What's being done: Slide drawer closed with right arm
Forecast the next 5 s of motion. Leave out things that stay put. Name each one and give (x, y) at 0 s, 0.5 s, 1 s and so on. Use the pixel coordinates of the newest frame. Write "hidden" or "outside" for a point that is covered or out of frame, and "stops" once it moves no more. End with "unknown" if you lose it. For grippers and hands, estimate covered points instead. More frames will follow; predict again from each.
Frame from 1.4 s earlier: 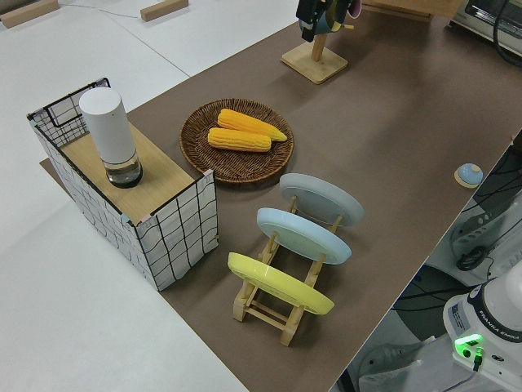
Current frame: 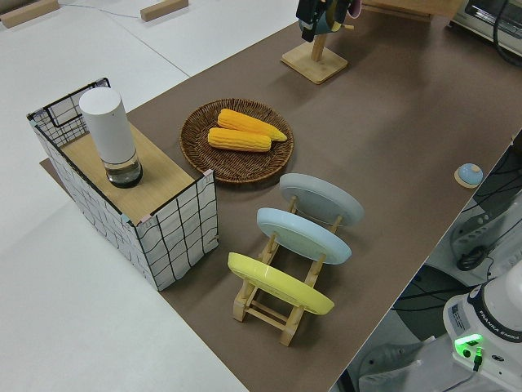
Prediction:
wooden drawer: (418, 5) (418, 5) (418, 5) (418, 5) (418, 5) (418, 5) (418, 5) (422, 4) (427, 2) (432, 1) hidden

